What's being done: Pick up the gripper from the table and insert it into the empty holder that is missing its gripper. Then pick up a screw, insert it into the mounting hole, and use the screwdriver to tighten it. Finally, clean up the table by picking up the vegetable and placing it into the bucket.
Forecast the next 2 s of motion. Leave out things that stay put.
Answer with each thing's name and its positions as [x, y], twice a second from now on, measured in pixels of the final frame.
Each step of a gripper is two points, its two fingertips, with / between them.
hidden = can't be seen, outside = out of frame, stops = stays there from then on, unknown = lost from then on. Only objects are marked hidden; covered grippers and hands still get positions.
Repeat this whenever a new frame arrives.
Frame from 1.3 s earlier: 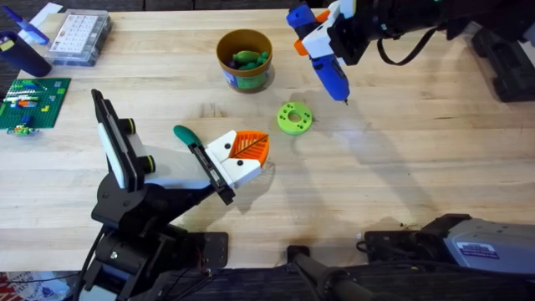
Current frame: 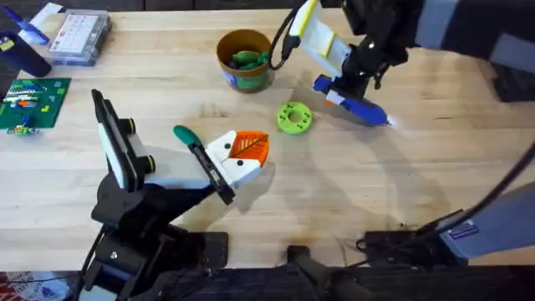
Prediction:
right gripper: [327, 102]/[338, 87] [324, 103]/[335, 88] [323, 108]/[343, 80] [323, 108]/[348, 70] [333, 103]/[359, 56]

